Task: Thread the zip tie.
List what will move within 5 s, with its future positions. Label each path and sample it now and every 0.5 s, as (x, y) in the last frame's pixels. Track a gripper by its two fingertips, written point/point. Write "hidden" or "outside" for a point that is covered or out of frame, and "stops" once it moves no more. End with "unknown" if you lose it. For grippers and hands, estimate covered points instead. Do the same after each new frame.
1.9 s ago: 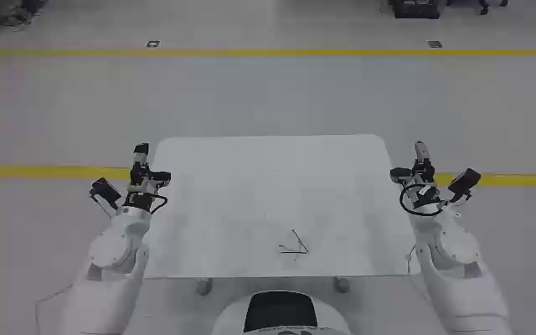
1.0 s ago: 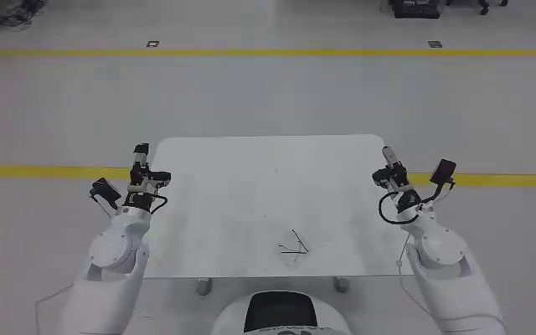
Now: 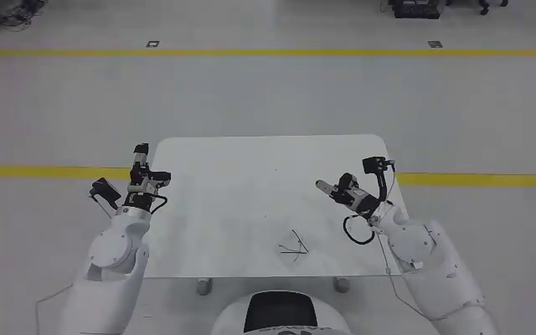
robot's right gripper: (316, 184)/(343, 180) (303, 195)/(332, 182) (293, 213)/(323, 190) (288, 237)/(313, 204) (289, 247)/(310, 209) (290, 254)/(306, 213) (290, 254)/(306, 213) (303, 255)/(312, 211) (304, 255)/(308, 210) (289, 259)/(293, 214) (285, 262)/(291, 217)

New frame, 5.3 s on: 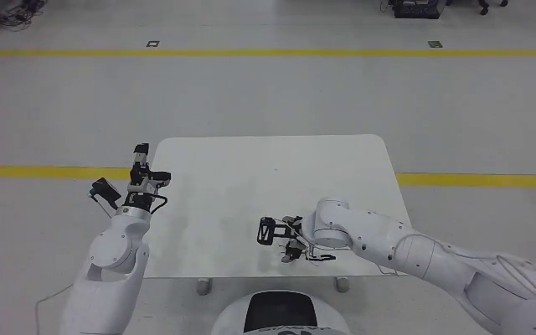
robot's right gripper: (284, 263)/(290, 219) (283, 268)/(289, 223) (285, 271)/(292, 227) (286, 270)/(295, 227) (290, 258)/(294, 238) (290, 254)/(293, 241) (288, 251)/(290, 244) (288, 250)/(289, 247) (287, 250)/(288, 246) (287, 250)/(288, 245) (286, 248)/(288, 241)

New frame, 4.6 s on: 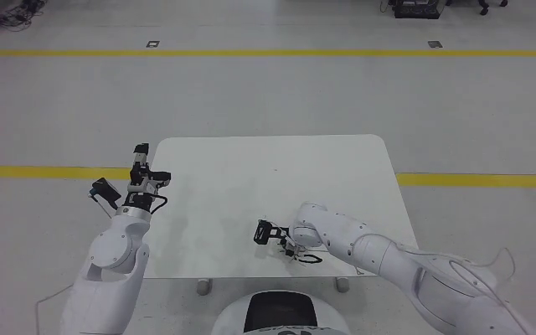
black zip tie: (291, 248) (290, 247) (290, 246) (290, 246) (288, 243) (286, 240) (283, 234) (280, 228) (279, 221) (282, 210) (286, 205)
robot's left gripper: (163, 175)/(143, 146) (163, 175)/(143, 146) (163, 175)/(143, 146) (163, 175)/(143, 146) (163, 175)/(143, 146) (163, 175)/(143, 146) (163, 175)/(143, 146) (163, 169)/(150, 144) (168, 163)/(160, 143) (186, 168)/(194, 158) (221, 176)/(253, 192)
robot's right gripper: (287, 250)/(288, 244) (286, 249)/(289, 239) (287, 248)/(289, 239) (289, 245)/(289, 244) (286, 243)/(286, 242) (285, 239)/(285, 238) (282, 235)/(282, 234) (278, 225)/(278, 225) (275, 218)/(275, 217) (282, 204)/(282, 204) (286, 200)/(287, 200)

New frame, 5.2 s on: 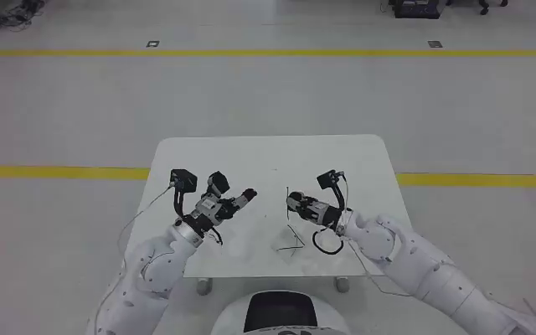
black zip tie: (287, 204) (290, 198) (291, 196) (293, 195) (292, 193) (291, 191) (290, 189) (289, 187) (289, 185) (290, 183) (289, 181)
robot's left gripper: (220, 176)/(253, 193) (244, 181)/(280, 219) (251, 182)/(280, 227) (258, 188)/(281, 235) (269, 186)/(281, 235) (273, 183)/(284, 232) (272, 174)/(285, 220) (271, 164)/(284, 210) (272, 158)/(284, 204) (277, 156)/(282, 204) (278, 151)/(282, 199)
robot's right gripper: (286, 200)/(287, 199) (289, 193)/(289, 193) (292, 192)/(292, 192) (293, 191)/(293, 191) (291, 190)/(291, 190) (289, 190)/(289, 190) (290, 185)/(290, 186) (290, 183)/(290, 183) (289, 181)/(289, 181) (291, 177)/(291, 177) (290, 176)/(290, 176)

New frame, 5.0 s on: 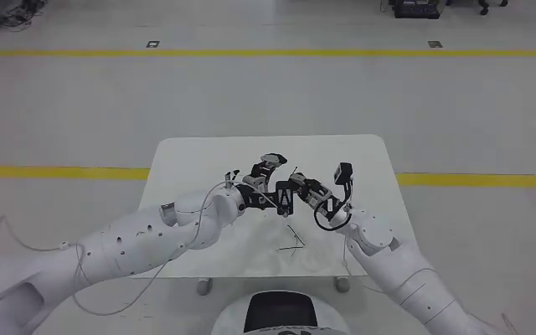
robot's left gripper: (278, 151)/(282, 199) (281, 152)/(283, 200) (281, 153)/(282, 201) (289, 166)/(287, 195) (289, 168)/(288, 189) (289, 170)/(286, 188) (288, 171)/(285, 188) (288, 175)/(286, 186) (288, 179)/(287, 182) stops

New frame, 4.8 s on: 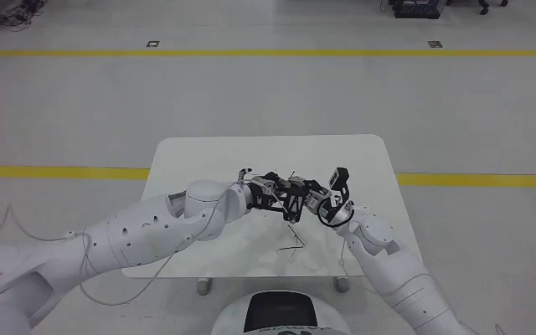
black zip tie: (286, 183) (281, 183) (278, 183) (273, 181) (271, 183) (270, 184) (274, 186) (277, 185) (277, 187) (278, 191) (278, 195)
robot's left gripper: (289, 182)/(289, 183) (288, 180)/(288, 180) (284, 178)/(284, 179) (273, 176)/(273, 176) (273, 182)/(273, 183) (269, 181)/(269, 182) (270, 184)/(271, 184) (271, 181)/(272, 181) (271, 182)/(271, 182) (267, 187)/(267, 187) (270, 191)/(270, 191)
robot's right gripper: (289, 179)/(288, 179) (293, 171)/(287, 188) (305, 164)/(292, 194) (317, 160)/(302, 189) (315, 165)/(304, 192) (318, 167)/(307, 192) (314, 178)/(309, 197) (309, 185)/(306, 200) (311, 185)/(307, 199) (323, 194)/(311, 210) (318, 199)/(307, 214)

